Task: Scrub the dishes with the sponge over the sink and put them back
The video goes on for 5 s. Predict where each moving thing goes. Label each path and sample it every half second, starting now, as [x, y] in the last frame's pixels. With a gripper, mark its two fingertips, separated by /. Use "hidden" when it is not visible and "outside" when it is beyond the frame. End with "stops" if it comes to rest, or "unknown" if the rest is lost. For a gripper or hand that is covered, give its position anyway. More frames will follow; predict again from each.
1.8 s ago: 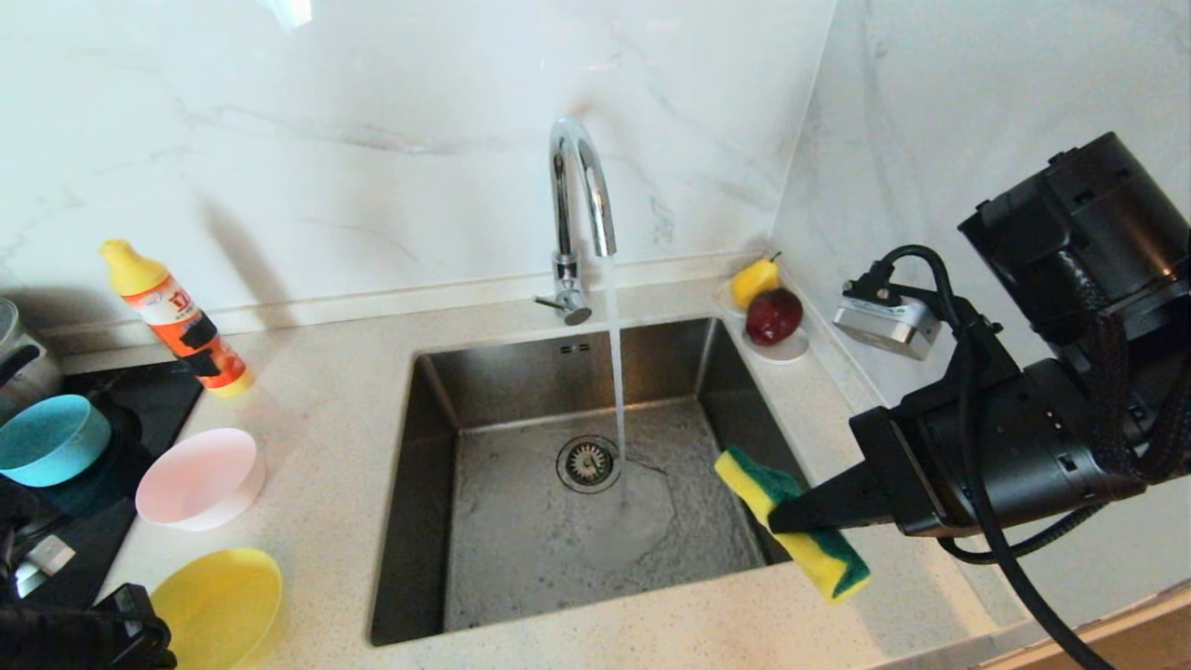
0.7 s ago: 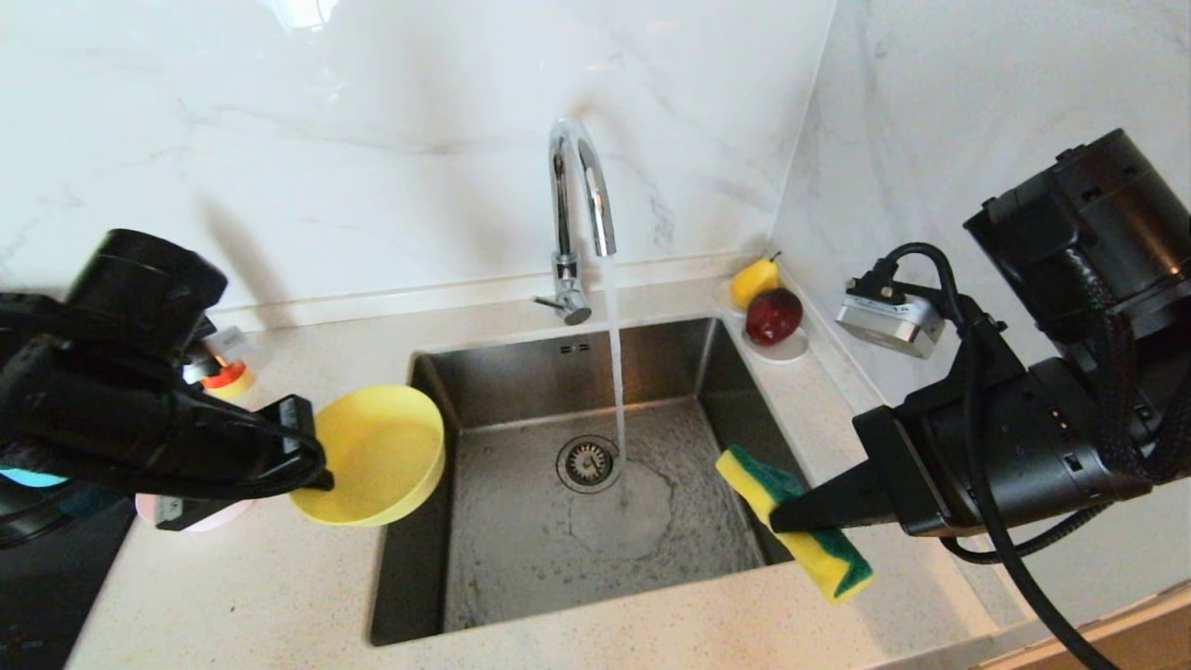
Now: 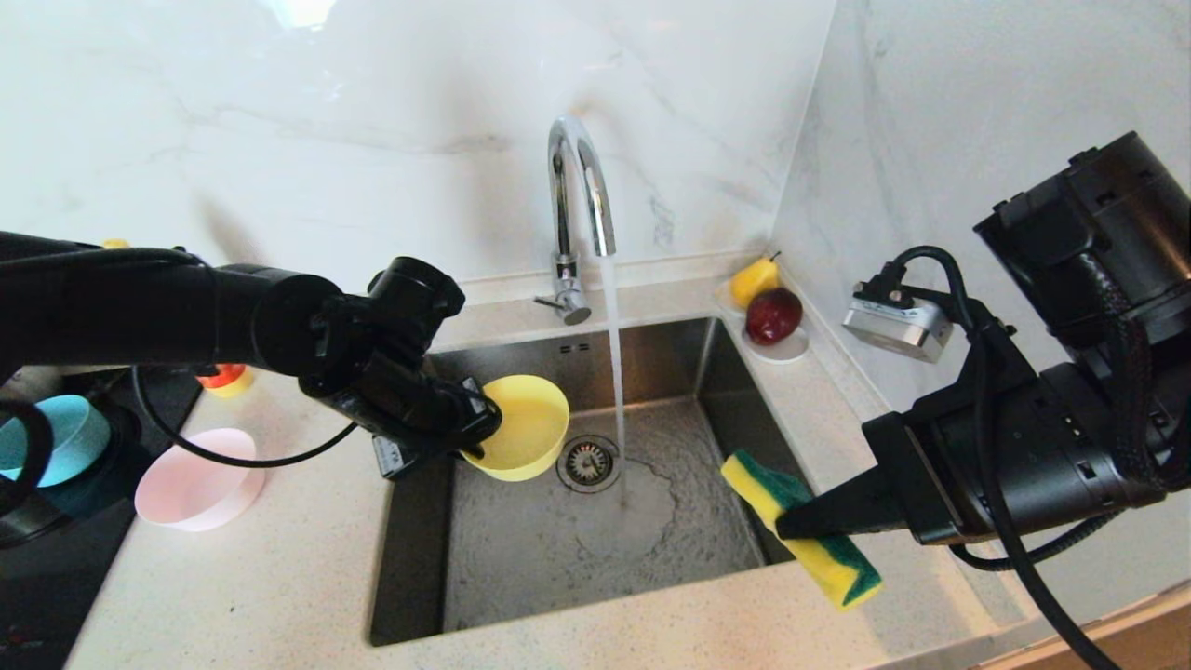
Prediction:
yellow bowl: [512, 428] [564, 418] [586, 420] [601, 421] [606, 433] [595, 434] [546, 394] [487, 297] [445, 194] [408, 117] [410, 159]
yellow and green sponge: [802, 530] [809, 532] [817, 537] [822, 542] [825, 544] [825, 545] [821, 546] [824, 549] [824, 547] [824, 546] [835, 539]
robot's left gripper: [471, 455]/[472, 455] [524, 442]/[525, 441] [544, 443]/[545, 442] [560, 440]/[561, 440] [562, 455]/[563, 455] [564, 460]/[565, 460] [499, 416]/[500, 416] [436, 313]/[437, 313] [395, 207]/[396, 207] [357, 122]/[358, 122] [353, 137]/[354, 137]
robot's right gripper: [778, 543]/[780, 543] [787, 545]/[789, 545] [791, 547]/[793, 547] [798, 556]/[800, 556] [801, 557]/[803, 557] [802, 557]/[804, 557] [798, 557]/[799, 557] [801, 561]/[803, 561] [800, 560]/[802, 560] [802, 558]/[803, 558] [807, 552]/[808, 552]

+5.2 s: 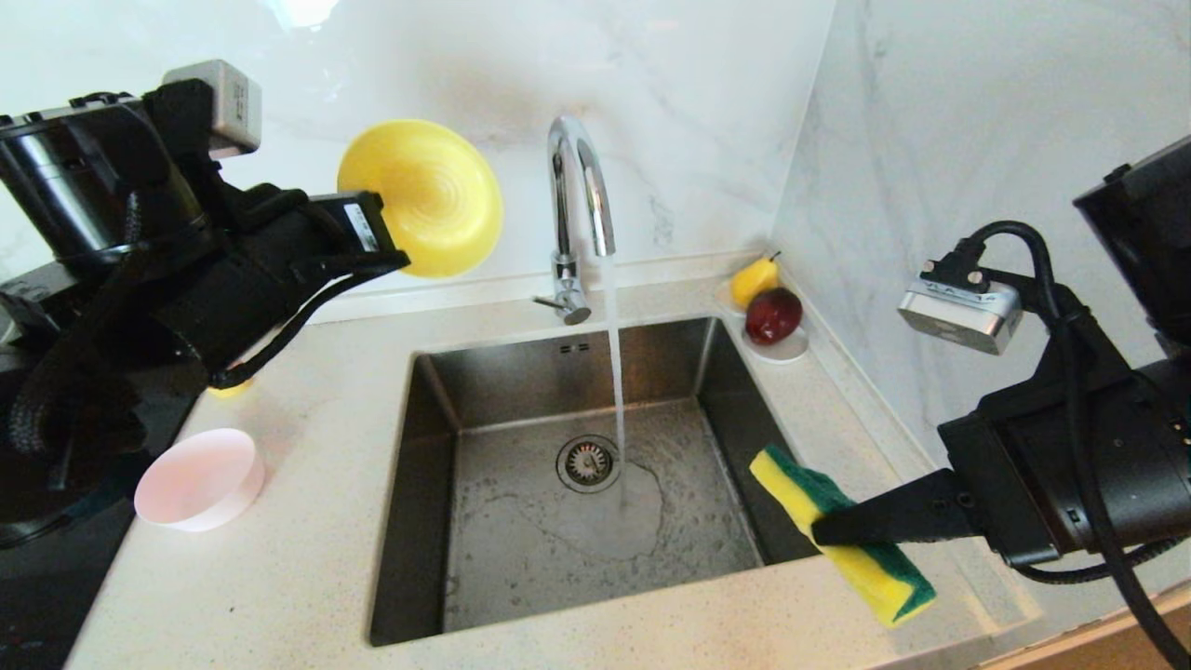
yellow bowl: [419, 199] [455, 284] [491, 368] [525, 447] [536, 454] [545, 459] [546, 454] [547, 449] [547, 444] [543, 437] [544, 431]
yellow and green sponge: [841, 536] [761, 541] [681, 546] [606, 549] [599, 524] [591, 501] [580, 501] [569, 502] [557, 507] [544, 531] [564, 519]
robot's left gripper: [368, 200]/[369, 200] [380, 383]/[381, 383] [429, 407]/[430, 408] [473, 425]/[474, 425] [498, 424]/[499, 424] [496, 431]/[498, 432] [491, 416]/[492, 417] [494, 425]/[496, 425] [493, 419]/[495, 419] [490, 412]/[491, 412] [491, 409]/[492, 409]
robot's right gripper: [814, 548]/[816, 548] [786, 566]/[788, 565] [677, 615]/[679, 614] [575, 569]/[577, 568] [558, 548]/[561, 548] [569, 516]/[572, 516] [559, 484]/[561, 484] [561, 482]/[564, 482] [540, 527]/[543, 527] [521, 555]/[524, 555] [551, 543]/[553, 543]

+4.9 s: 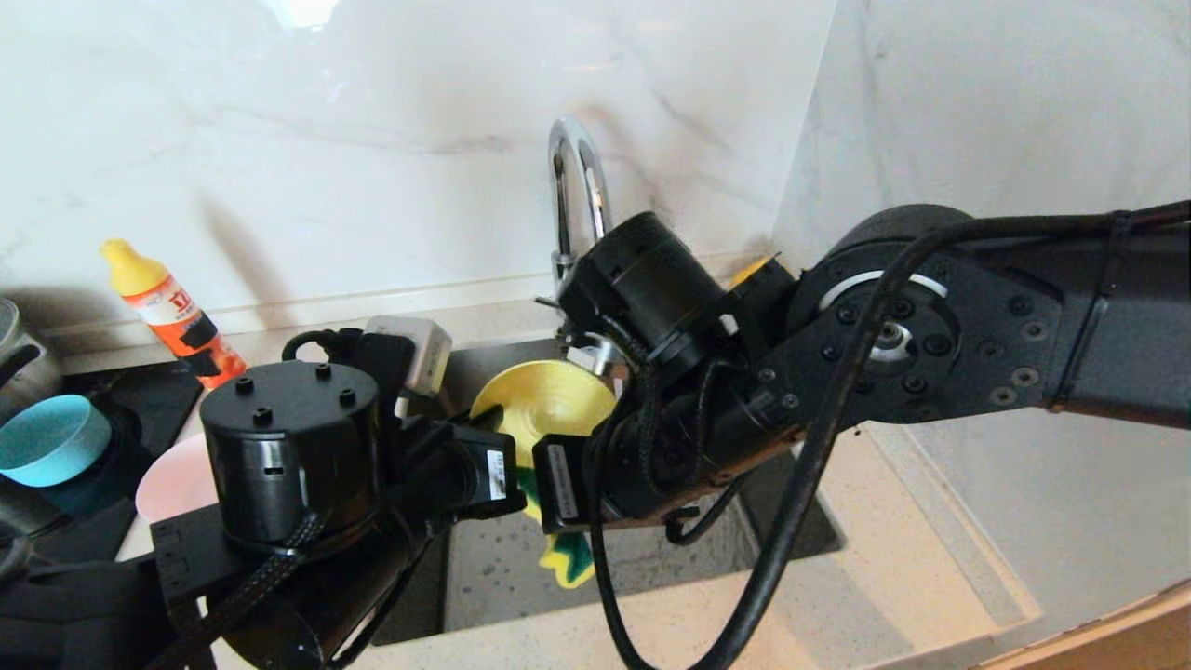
yellow bowl: [543, 434] [547, 425] [547, 428] [547, 432] [545, 435] [542, 437] [542, 436] [540, 429] [536, 435] [538, 448] [550, 458]
yellow and green sponge: [555, 527] [591, 499] [584, 492] [574, 486] [559, 503] [539, 539] [557, 533] [593, 503] [597, 454] [618, 414] [674, 387]
robot's left gripper: [490, 411]/[491, 411] [492, 403]/[494, 403] [492, 413]/[493, 413] [493, 413]/[494, 413] [493, 408]/[495, 408] [490, 414]/[491, 414] [489, 413]/[490, 413] [486, 407]/[488, 407] [483, 414]/[484, 414] [481, 426]/[482, 426] [477, 466]/[478, 466]
robot's right gripper: [537, 544]/[540, 544] [581, 514]/[584, 514] [579, 479]/[581, 479] [558, 485]/[560, 485] [543, 524]/[545, 524] [520, 556]/[522, 556] [531, 558]/[534, 557] [586, 517]/[588, 516] [587, 467]/[589, 467] [598, 431]/[600, 432] [657, 399]/[659, 400]

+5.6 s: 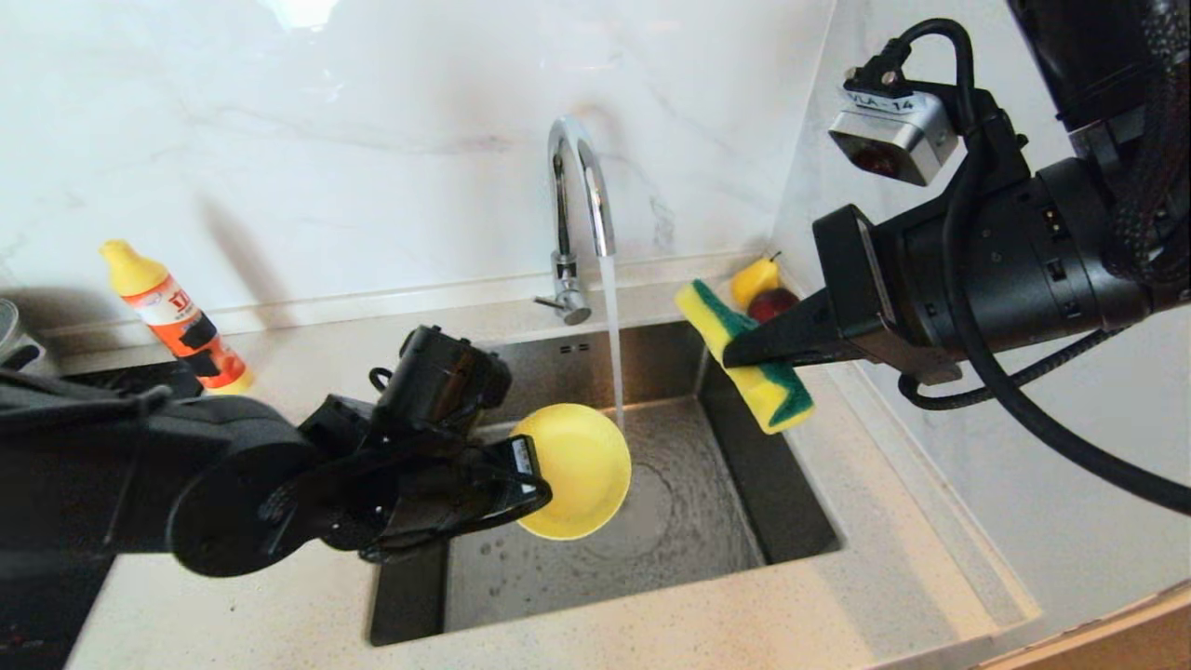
yellow bowl: [566, 471] [578, 444] [591, 418] [592, 404] [593, 407] [599, 416] [598, 418] stops
yellow and green sponge: [744, 356] [747, 376] [749, 396] [747, 414] [749, 427] [757, 435] stops
robot's left gripper: [515, 483]/[516, 482] [533, 438]/[534, 438] [549, 432]/[550, 432] [554, 429]/[555, 428] [553, 420]/[554, 420] [558, 436]/[559, 435] [559, 436]/[560, 436] [554, 456]/[555, 456] [562, 455]/[563, 454] stops
robot's right gripper: [719, 372]/[721, 372] [717, 401]/[719, 401] [723, 420]/[725, 420] [724, 433]/[727, 434] [726, 441]/[728, 442] [734, 449]/[736, 449] stops

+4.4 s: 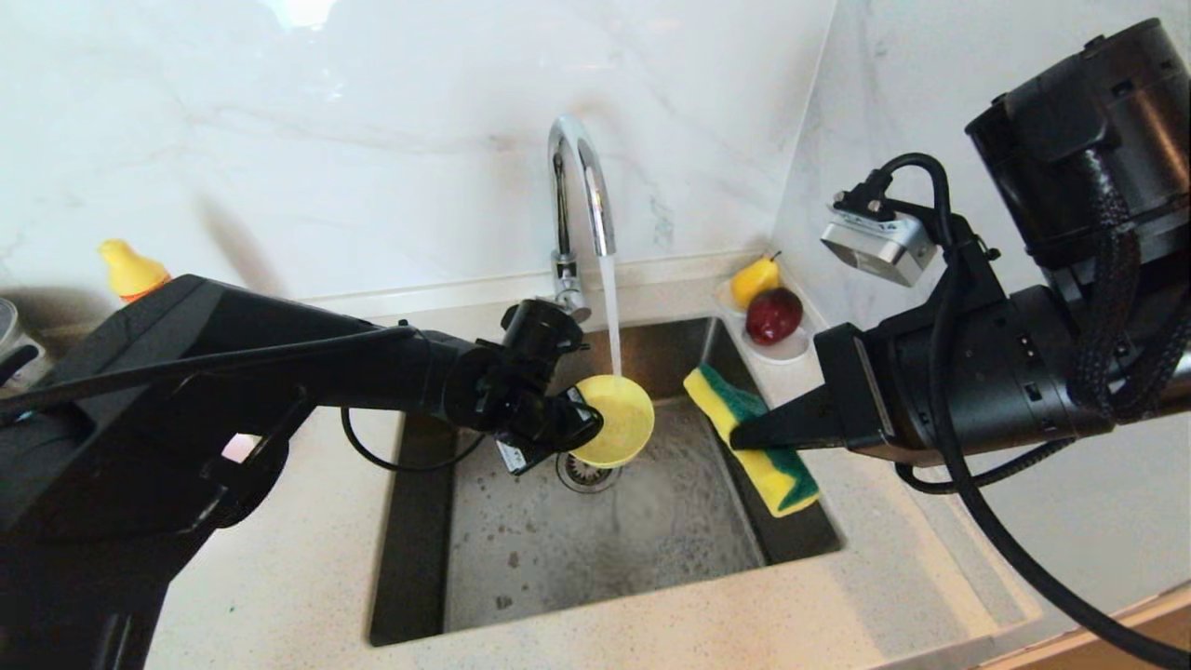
yellow bowl: [607, 421] [608, 424] [568, 436] [516, 420] [454, 328] [407, 212] [382, 176] [374, 232] [307, 327] [225, 439] [225, 484]
yellow and green sponge: [752, 441] [755, 439] [760, 434] [766, 430] [770, 433] [771, 442] [775, 449] [785, 443] stops
robot's left gripper: [568, 444]/[569, 443] [569, 445]/[570, 445] [551, 467]/[552, 467] [463, 439]/[464, 438] [404, 338]/[405, 337] [352, 218]/[353, 217] [327, 176]/[328, 176] [326, 238]/[328, 238] [228, 341]/[230, 341] [171, 499]/[172, 498] [163, 580]/[165, 579]
robot's right gripper: [730, 454]/[732, 454] [733, 452]/[735, 452] [738, 448]/[740, 448] [744, 441]/[745, 442] [751, 445]/[752, 445] [749, 454]/[751, 455] [756, 462]/[758, 462] [766, 452]/[768, 453] stops

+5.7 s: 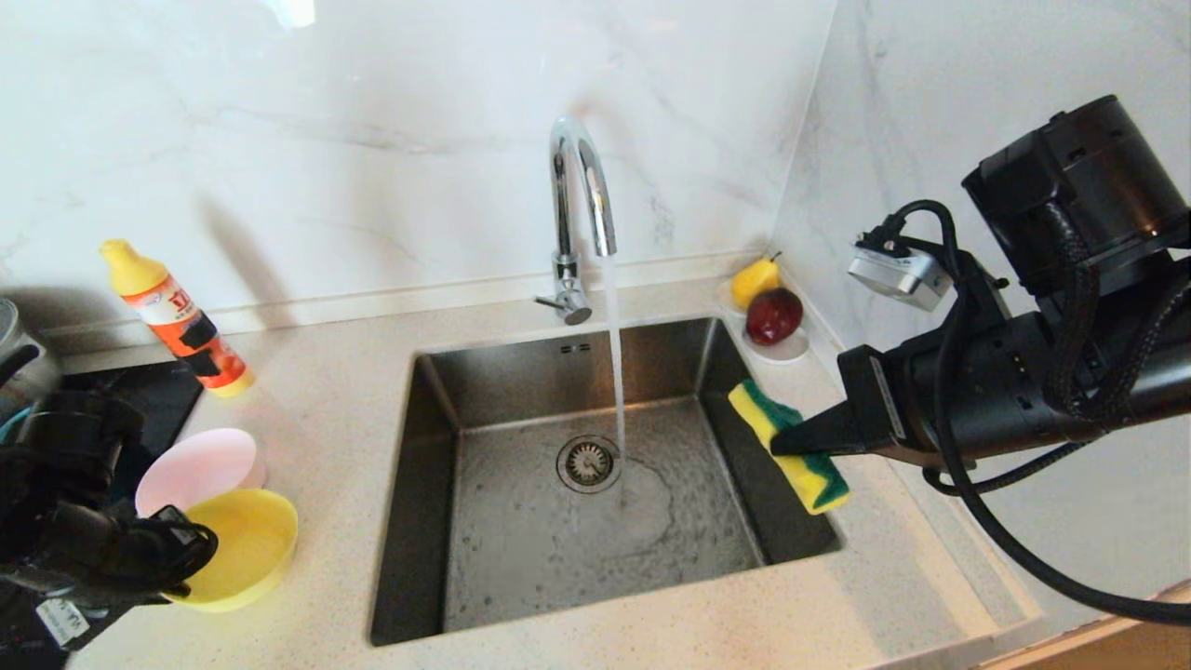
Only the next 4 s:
yellow and green sponge: [789, 447] [790, 448] [791, 450] [791, 450] [797, 454] [806, 460] [810, 465] stops
robot's left gripper: [175, 596]/[177, 595] [169, 593]/[170, 592] [149, 609]/[180, 582] [101, 558]/[175, 490] [108, 399]/[162, 370] [266, 275]/[268, 275] [42, 332]/[45, 332] outside outside
robot's right gripper: [771, 458]/[773, 459] [771, 460]/[773, 461] [770, 461]/[772, 462] [772, 463]/[774, 463] [775, 466]/[776, 466] [791, 468]/[793, 469] [792, 475]/[794, 475] stops

